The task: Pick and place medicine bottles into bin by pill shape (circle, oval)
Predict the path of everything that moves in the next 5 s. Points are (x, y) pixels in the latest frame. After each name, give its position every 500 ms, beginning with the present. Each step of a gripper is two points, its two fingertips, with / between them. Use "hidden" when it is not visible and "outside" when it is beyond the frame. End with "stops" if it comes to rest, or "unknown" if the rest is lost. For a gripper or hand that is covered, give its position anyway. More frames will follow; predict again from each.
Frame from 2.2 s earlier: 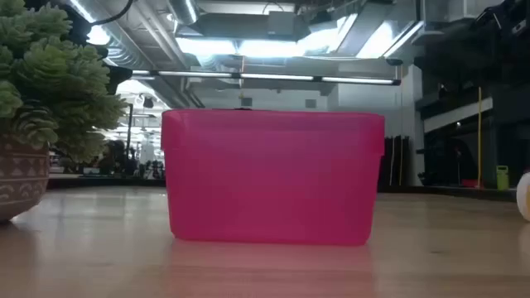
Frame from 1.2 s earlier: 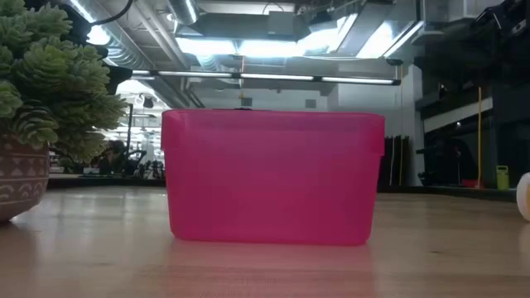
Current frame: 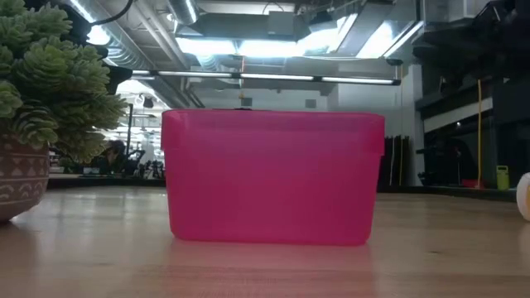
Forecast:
robot's left gripper: (130, 75)/(107, 56) (132, 77)/(111, 59) (137, 80)/(120, 64) (149, 55)/(141, 40) (146, 32)/(137, 14) (156, 3)/outside (201, 47)/(210, 36) (222, 95)/(232, 89) (235, 130)/(245, 127) (238, 161)/(247, 161) (235, 173)/(243, 174)
robot's right gripper: (426, 40)/(417, 53) (426, 35)/(416, 52) (424, 4)/(414, 21) outside/(394, 7) (371, 7)/(368, 23) (383, 4)/(381, 21) (381, 10)/(380, 24) (381, 16)/(381, 29) (384, 21)/(383, 33) stops

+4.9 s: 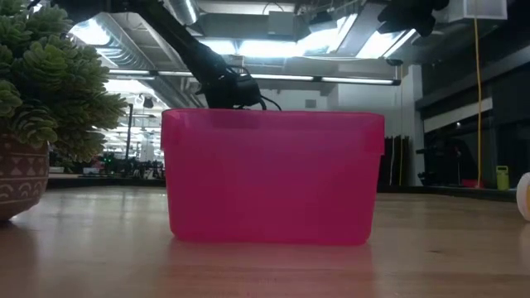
pale green translucent bottle: hidden hidden hidden hidden hidden (265, 71) (273, 78) hidden hidden hidden hidden
robot's left gripper: (236, 173)/(244, 174) (231, 181)/(239, 183) (229, 190)/(237, 192) (233, 181)/(237, 182) (247, 125)/(250, 123) (248, 88)/(249, 83) (257, 80)/(258, 74) (261, 141)/(264, 140) (262, 141)/(267, 138) (260, 142)/(266, 139) (232, 125)/(236, 122)
robot's right gripper: (384, 22)/(383, 34) (377, 33)/(378, 44) (377, 36)/(377, 47) (379, 39)/(379, 49) stops

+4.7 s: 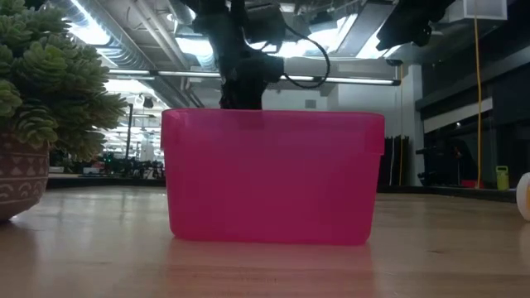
robot's left gripper: (252, 136)/(258, 133) (216, 123)/(218, 120) (196, 124)/(195, 121) (191, 126)/(192, 124) (192, 126)/(192, 124) (193, 124)/(192, 122) (194, 123)/(193, 121) (200, 123)/(200, 122) stops
robot's right gripper: (382, 40)/(382, 51) (382, 40)/(382, 51) (377, 36)/(378, 47) (389, 44)/(391, 57) (453, 40)/(455, 60) (510, 82)/(519, 97) (525, 116)/outside outside outside outside outside

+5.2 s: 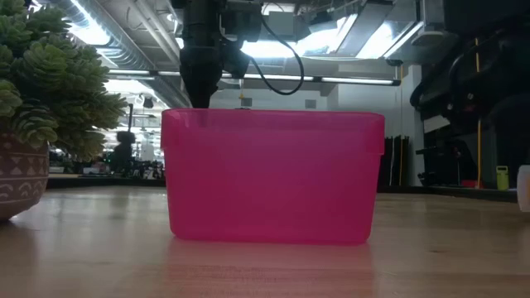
orange pill bottle: (528, 189) (422, 115) (292, 50) hidden hidden hidden hidden hidden hidden hidden hidden
robot's left gripper: (201, 123)/(201, 122) (201, 123)/(200, 122) (202, 123)/(201, 122) (207, 123)/(207, 121) (207, 123)/(207, 121) (208, 123)/(208, 121) (215, 123)/(215, 121) (216, 123)/(217, 121) (224, 122)/(225, 120) (226, 122)/(228, 120) (229, 121)/(232, 119)
robot's right gripper: outside (423, 131)/(425, 129) (287, 55)/(287, 74) (277, 81)/(278, 99) (275, 84)/(278, 106) (350, 67)/(344, 89) (512, 87)/(498, 94) outside outside outside outside

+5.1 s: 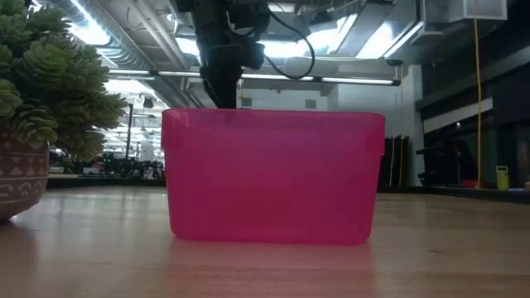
orange pill bottle: hidden hidden hidden (400, 85) (291, 7) (281, 22) hidden hidden hidden hidden hidden
robot's right gripper: outside outside outside (393, 111)/(401, 104) outside/(269, 25) (273, 24)/(268, 54) (299, 44)/(290, 73) (464, 51)/(450, 71) outside outside outside

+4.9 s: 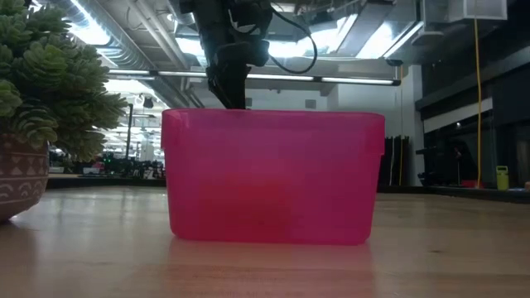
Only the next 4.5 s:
robot's right gripper: outside outside outside outside (376, 54)/(375, 93) (310, 40)/(309, 83) (301, 15)/(293, 57) (303, 23)/(296, 79) (427, 33)/(409, 88) outside

